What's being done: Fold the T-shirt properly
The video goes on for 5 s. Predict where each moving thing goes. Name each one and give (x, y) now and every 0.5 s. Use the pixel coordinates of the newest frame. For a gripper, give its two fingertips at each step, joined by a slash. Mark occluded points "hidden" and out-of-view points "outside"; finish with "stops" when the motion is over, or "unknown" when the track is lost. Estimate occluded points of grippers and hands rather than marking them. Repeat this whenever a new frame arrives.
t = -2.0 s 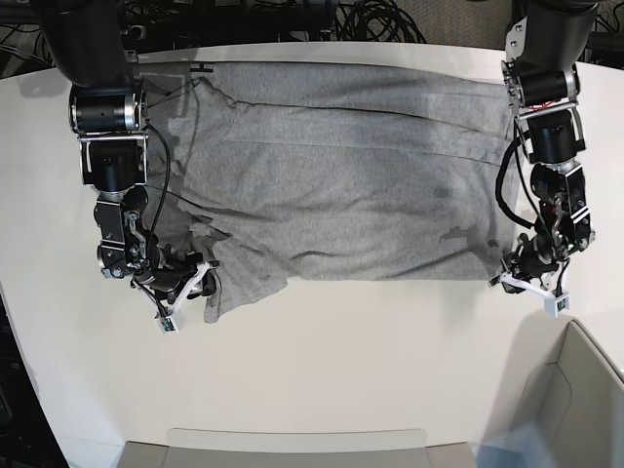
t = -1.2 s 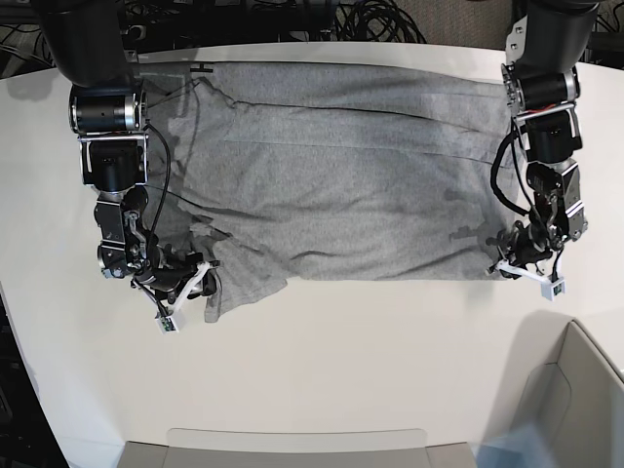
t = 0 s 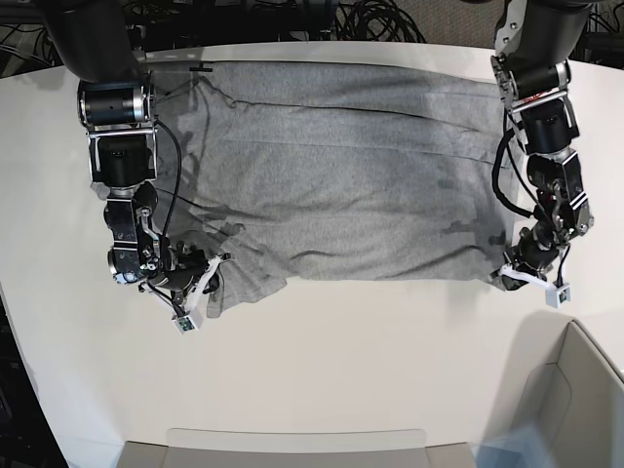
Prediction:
grey T-shirt: (322, 175) (322, 175) (319, 175) (314, 167) (310, 155) (310, 145) (314, 139) stops
robot's left gripper: (498, 288)/(497, 288) (502, 285)/(501, 285) (502, 276)/(502, 276) (515, 264)/(514, 264) (513, 243)/(512, 243) (524, 225)/(523, 225) (540, 192)/(539, 192) (537, 184)/(535, 184) (530, 184)/(529, 184) (529, 185)/(528, 185) (530, 190)/(529, 190)
robot's right gripper: (210, 284)/(209, 284) (200, 301)/(199, 301) (166, 298)/(165, 298) (141, 282)/(140, 283) (113, 249)/(112, 250) (112, 223)/(111, 224) (120, 187)/(119, 188) (110, 177)/(109, 177) (151, 177)/(127, 184) (169, 185)/(148, 192) (148, 189)/(127, 193)

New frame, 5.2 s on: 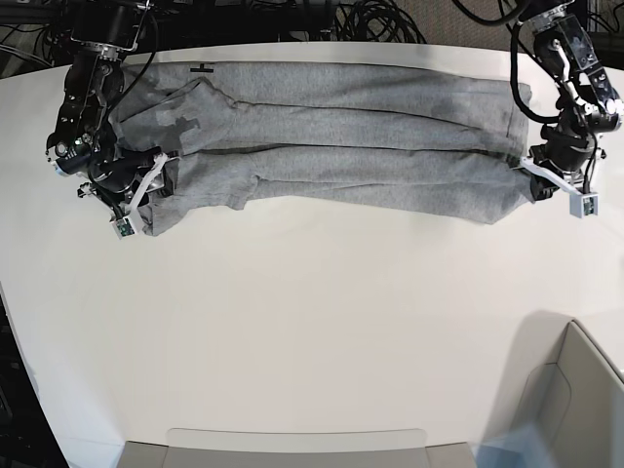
grey T-shirt: (314, 139) (314, 139) (311, 140) (305, 137) (300, 132) stops
robot's left gripper: (530, 192)/(529, 192) (526, 191)/(525, 191) (525, 191)/(524, 191) (527, 185)/(525, 185) (524, 159)/(523, 159) (506, 125)/(505, 125) (507, 120)/(506, 120) (524, 130)/(517, 130) (523, 161)/(517, 162) (519, 149)/(514, 150) (520, 159)/(507, 160)
robot's right gripper: (163, 192)/(143, 197) (154, 195)/(153, 195) (135, 211)/(134, 212) (105, 190)/(103, 191) (93, 157)/(92, 158) (112, 144)/(111, 145) (111, 143)/(110, 144) (120, 136)/(102, 145) (139, 132)/(122, 144) stops

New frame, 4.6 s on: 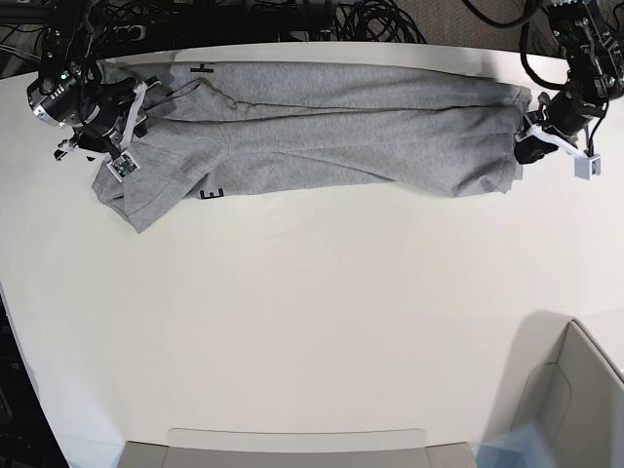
grey T-shirt: (298, 132) (299, 132) (299, 132) (303, 132) (304, 132) (302, 132) (299, 133) (306, 136) (312, 138) stops
robot's left gripper: (521, 154)/(515, 155) (514, 149)/(500, 150) (509, 144)/(496, 144) (531, 145)/(518, 146) (529, 136)/(517, 137) (496, 135)/(483, 132) (497, 141)/(495, 141) (533, 142)/(532, 142) (533, 147)/(531, 147) (532, 144)/(523, 145) (545, 150)/(537, 150)

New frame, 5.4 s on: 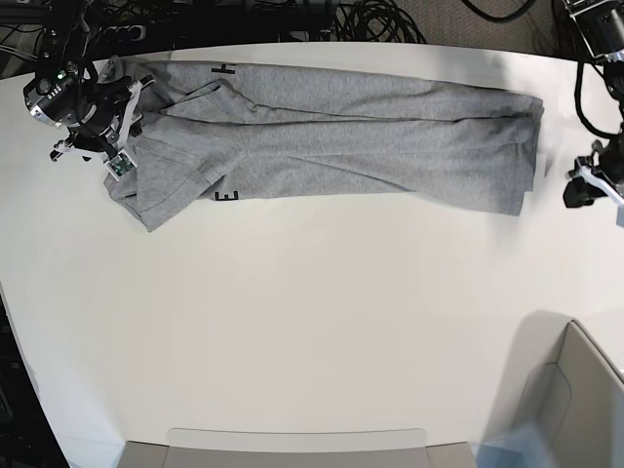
robot's left gripper: (573, 197)/(564, 197) outside outside outside outside outside outside (586, 251)/(568, 253) (543, 152)/(525, 155) (544, 151)/(526, 154) (520, 151)/(502, 152)
robot's right gripper: (134, 133)/(117, 145) (134, 139)/(117, 150) (171, 133)/(156, 147) (169, 133)/(153, 147) (169, 133)/(154, 146) (170, 133)/(154, 147) (169, 132)/(153, 146) (169, 135)/(153, 149) (158, 134)/(142, 148) (153, 127)/(138, 140) (148, 128)/(133, 142)

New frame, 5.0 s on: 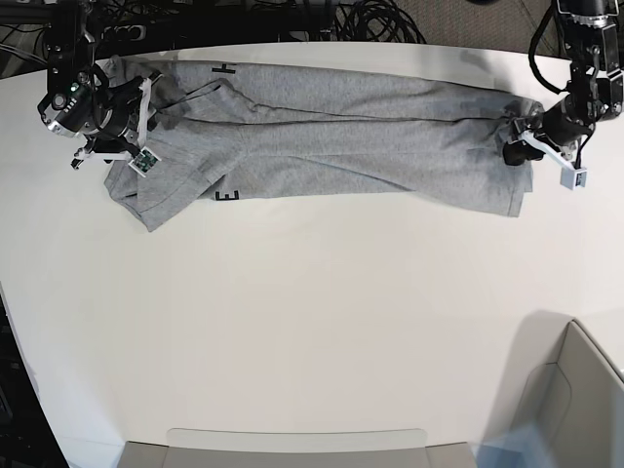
grey T-shirt: (312, 138) (310, 138) (334, 140) (351, 143) (338, 143) (311, 140) (308, 140) (305, 139) stops
robot's left gripper: (520, 151)/(502, 152) (505, 146)/(496, 147) (540, 151)/(538, 151) (560, 178)/(558, 178) (519, 170)/(516, 170) (439, 152)/(436, 152) (388, 140)/(385, 140) (363, 133)/(347, 129) (380, 148)/(380, 148) (393, 152)/(393, 152) (392, 151)/(391, 151)
robot's right gripper: (148, 128)/(133, 142) (148, 128)/(133, 142) (150, 128)/(135, 142) (153, 129)/(138, 142) (160, 128)/(145, 141) (160, 128)/(145, 141) (160, 127)/(145, 141) (160, 128)/(145, 141) (160, 127)/(145, 140) (141, 146)/(124, 155) (159, 126)/(146, 128)

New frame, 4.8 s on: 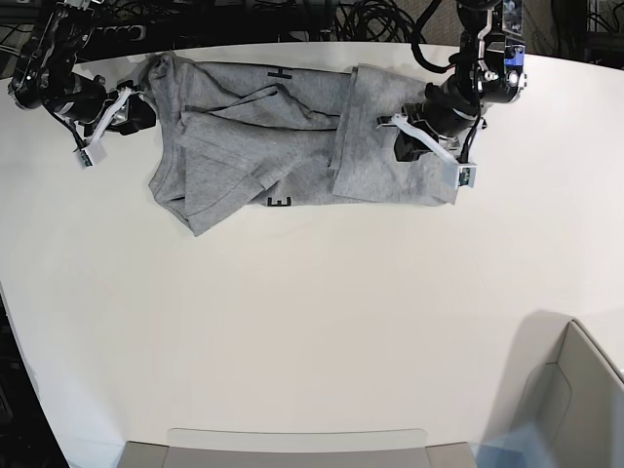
grey T-shirt: (303, 138) (303, 138) (304, 138) (302, 144) (265, 158) (251, 169) (278, 168) (290, 167) (297, 167) (304, 165) (309, 161)
robot's left gripper: (392, 152)/(392, 152) (392, 152)/(391, 152) (392, 151)/(391, 151) (392, 151)/(391, 151) (379, 152)/(378, 152) (442, 154)/(441, 154) (485, 151)/(485, 151) (487, 149)/(487, 149) (488, 150)/(487, 150) (487, 143)/(487, 143) (486, 143)/(486, 144)
robot's right gripper: (150, 127)/(136, 131) (173, 138)/(162, 139) (204, 132)/(193, 134) (231, 139)/(225, 140) (171, 172)/(167, 174) (149, 199)/(144, 201) (236, 210)/(231, 214) (294, 178)/(291, 183) (329, 143)/(323, 162) (362, 136)/(355, 156) (328, 144)/(321, 163)

